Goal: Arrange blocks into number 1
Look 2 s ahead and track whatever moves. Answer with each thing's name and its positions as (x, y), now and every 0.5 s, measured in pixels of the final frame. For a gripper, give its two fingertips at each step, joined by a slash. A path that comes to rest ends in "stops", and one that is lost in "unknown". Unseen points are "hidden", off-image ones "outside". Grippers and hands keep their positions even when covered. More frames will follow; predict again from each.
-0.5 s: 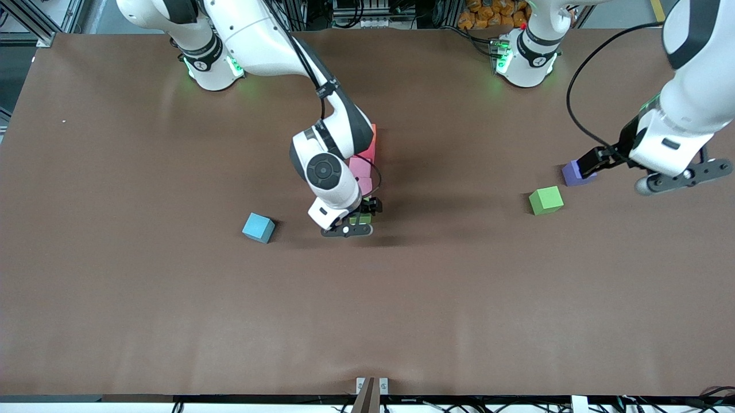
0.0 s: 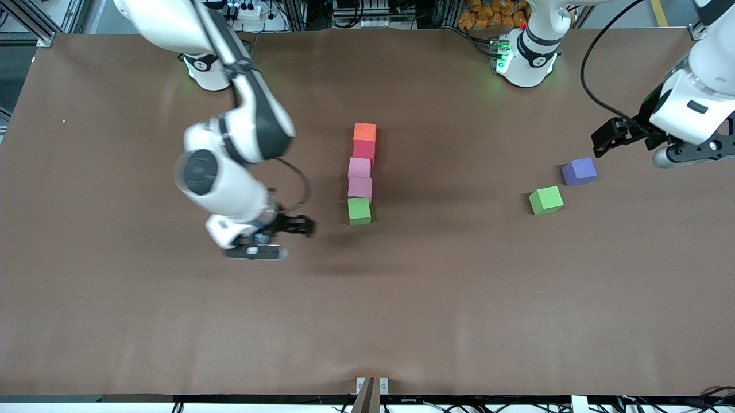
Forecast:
robot's left gripper: (597, 154)/(644, 146) (612, 128)/(665, 128) (606, 125)/(658, 127) (600, 125)/(652, 128) (600, 125)/(651, 128)
robot's right gripper: (272, 233)/(306, 234) (163, 215)/(203, 216) (86, 187)/(130, 185) (54, 172)/(100, 173) (48, 171)/(95, 172)

